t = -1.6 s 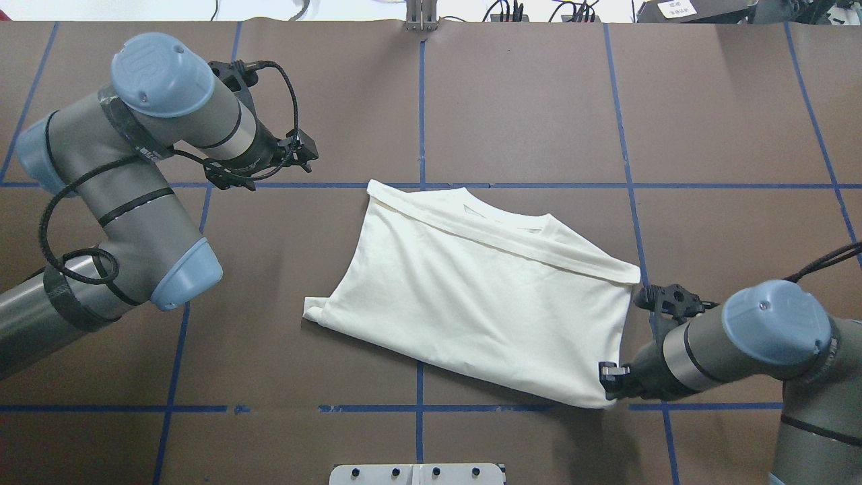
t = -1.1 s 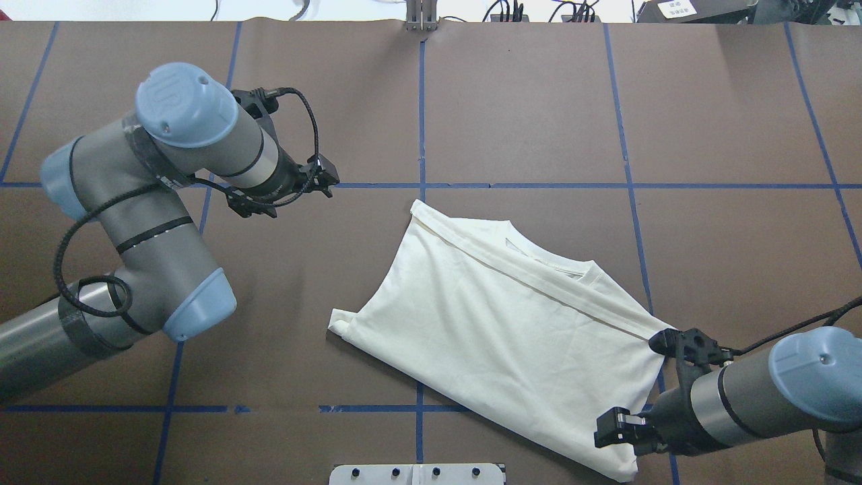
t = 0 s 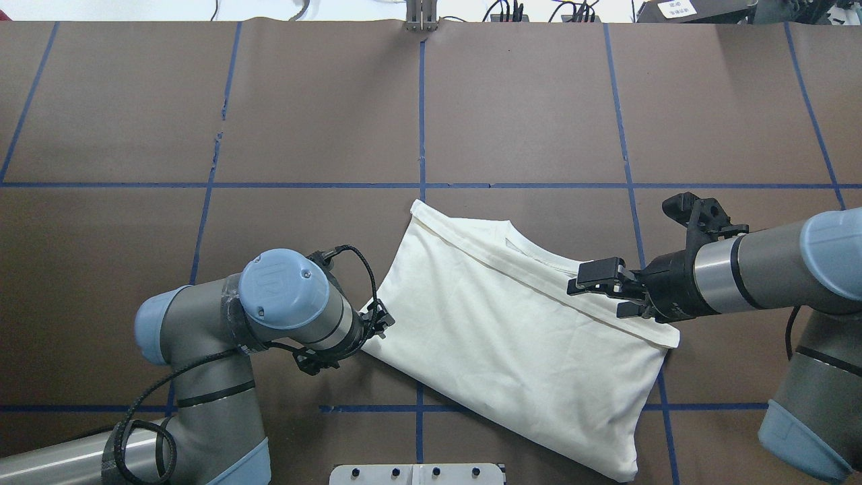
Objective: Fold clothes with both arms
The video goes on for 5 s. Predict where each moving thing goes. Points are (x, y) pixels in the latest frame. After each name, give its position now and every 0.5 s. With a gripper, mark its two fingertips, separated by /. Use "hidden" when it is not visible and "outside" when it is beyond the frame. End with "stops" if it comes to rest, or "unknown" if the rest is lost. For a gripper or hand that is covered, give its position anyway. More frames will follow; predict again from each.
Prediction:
white t-shirt: (512, 330) (508, 328) (505, 326) (501, 323) (450, 291) (431, 262) (426, 247) stops
robot's left gripper: (337, 359)/(379, 333) (335, 351)/(372, 327) (347, 342)/(361, 333) (340, 305)/(343, 303) (318, 211)/(321, 210) (348, 140)/(351, 139) (356, 122)/(358, 121) (353, 119)/(355, 117) (334, 113)/(361, 98) (300, 127)/(345, 108) (270, 155)/(320, 135)
robot's right gripper: (569, 289)/(615, 309) (565, 287)/(611, 308) (565, 287)/(611, 308) (567, 284)/(612, 305) (571, 277)/(615, 298) (574, 271)/(619, 292) (575, 269)/(620, 291) (573, 268)/(618, 289) (572, 265)/(617, 284) (526, 278)/(578, 287) (468, 315)/(523, 317)

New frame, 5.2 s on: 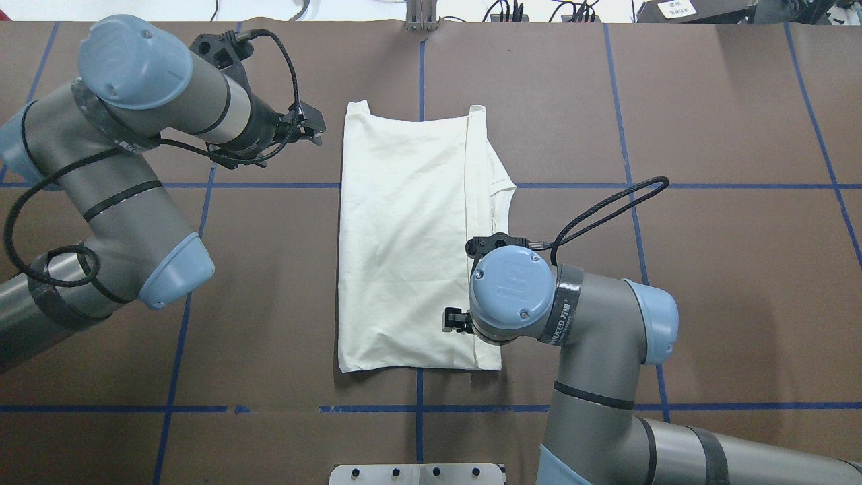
robot's left gripper: (266, 160)/(316, 140) (256, 167)/(308, 147) (256, 170)/(308, 150) (257, 171)/(308, 151) (260, 175)/(311, 155) (264, 178)/(315, 159) (267, 179)/(318, 160) (268, 182)/(320, 163) (274, 212)/(324, 192) (325, 318)/(373, 295) (334, 349)/(375, 330)
robot's right gripper: (466, 327)/(520, 328) (465, 330)/(517, 330) (470, 334)/(521, 334) (477, 335)/(528, 333) (486, 332)/(537, 329) (506, 326)/(557, 322) (524, 310)/(576, 305) (514, 283)/(568, 277) (495, 255)/(549, 250) (470, 255)/(524, 252) (466, 256)/(520, 254)

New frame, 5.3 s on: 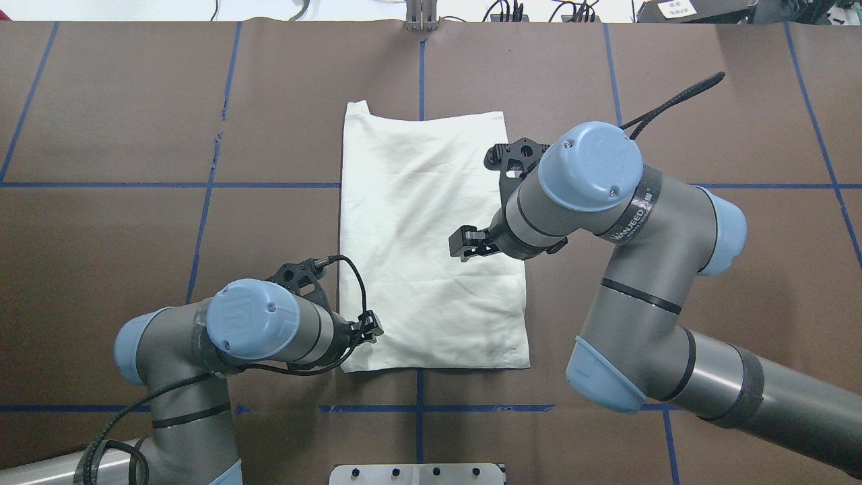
robot's left gripper: (335, 353)/(372, 336) (339, 361)/(371, 346) (336, 369)/(364, 357) (347, 366)/(356, 362) (354, 366)/(357, 365) stops
robot's right gripper: (465, 256)/(519, 254) (464, 256)/(519, 255) (465, 256)/(519, 255) (465, 257)/(519, 255) (465, 258)/(520, 259) (451, 284)/(502, 308) (477, 310)/(521, 342) (477, 334)/(519, 366) (480, 339)/(523, 370) stops

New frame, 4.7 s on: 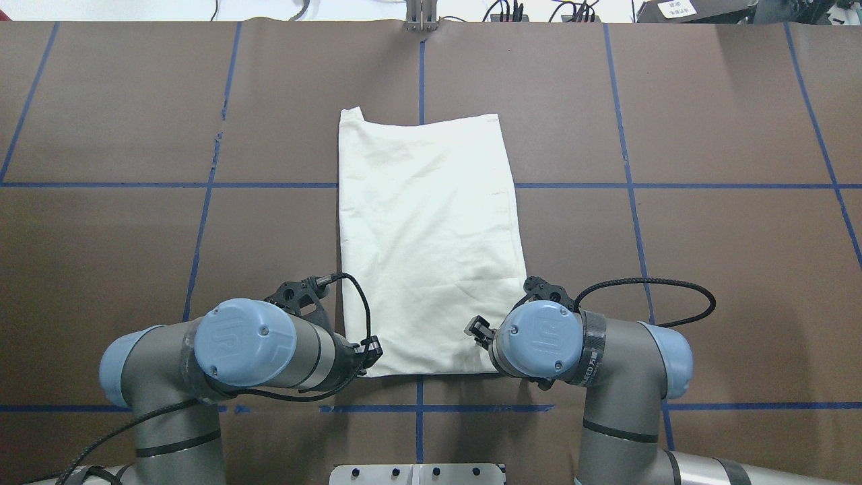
white t-shirt: (430, 249) (430, 249) (429, 249) (428, 249) (426, 253) (420, 271) (418, 293) (419, 286) (420, 257) (424, 239) (428, 228)
robot's left gripper: (359, 369)/(362, 368) (359, 369)/(362, 368) (360, 369)/(363, 368) (360, 369)/(363, 368) (358, 369)/(361, 368) (344, 393)/(347, 391) (344, 433)/(347, 432) (343, 381)/(346, 380) (353, 269)/(356, 267) (364, 209)/(367, 208) (360, 194)/(362, 193)
robot's right gripper: (484, 341)/(526, 372) (483, 343)/(524, 373) (488, 349)/(514, 368) (490, 346)/(502, 355) (487, 344)/(488, 346) (484, 367)/(485, 368) (479, 405)/(481, 406) (482, 341)/(484, 342) (489, 256)/(490, 258) (477, 204)/(478, 205) (481, 191)/(483, 192)

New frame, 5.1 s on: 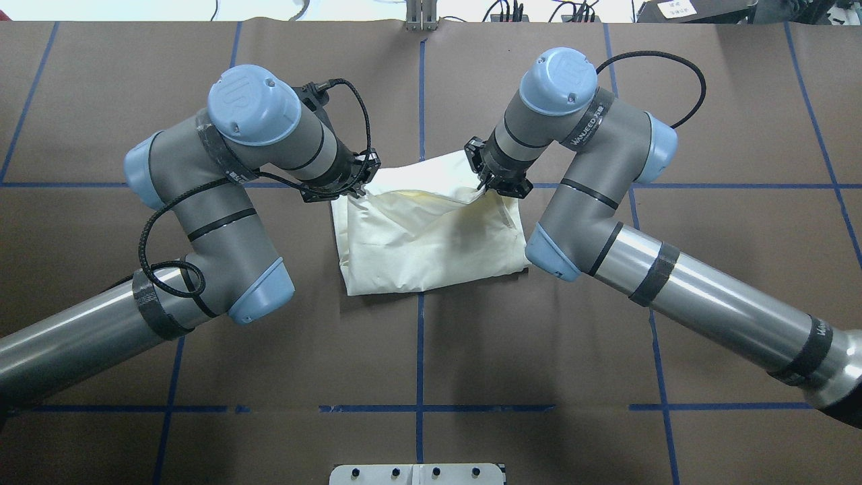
white t-shirt: (428, 226) (430, 216) (427, 210) stops
robot's left gripper: (358, 193)/(360, 191) (353, 190)/(355, 189) (345, 180)/(349, 178) (304, 164)/(343, 149) (328, 195)/(367, 172) (264, 162)/(304, 141) (90, 101)/(138, 100) outside outside outside outside
robot's right gripper: (483, 188)/(484, 189) (480, 165)/(482, 167) (469, 146)/(484, 161) (479, 124)/(515, 156) (504, 115)/(544, 143) (612, 98)/(659, 114) (773, 121)/(824, 117) outside outside outside outside

